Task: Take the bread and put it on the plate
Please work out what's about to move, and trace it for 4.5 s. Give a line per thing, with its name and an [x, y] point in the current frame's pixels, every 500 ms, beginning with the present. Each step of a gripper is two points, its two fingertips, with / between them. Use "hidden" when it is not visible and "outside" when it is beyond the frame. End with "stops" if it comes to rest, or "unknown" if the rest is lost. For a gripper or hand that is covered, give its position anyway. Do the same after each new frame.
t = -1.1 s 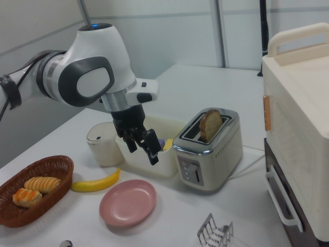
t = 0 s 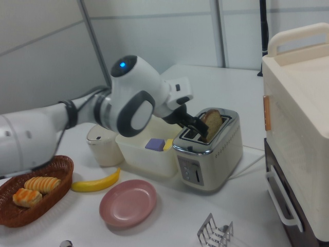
slice of toast bread: [211, 133] [210, 126] [209, 118] [188, 114] [158, 130] [133, 157] [126, 173] [133, 179] [135, 186] [126, 195]
gripper: [205, 134]/[185, 126] [216, 132]/[197, 125] [206, 112]/[204, 111] [188, 93]/[187, 92] [136, 108]/[134, 107] [120, 141]/[118, 141] [130, 154]/[128, 154] [135, 155]/[133, 155] [137, 157]/[126, 161] [130, 149]/[111, 155]

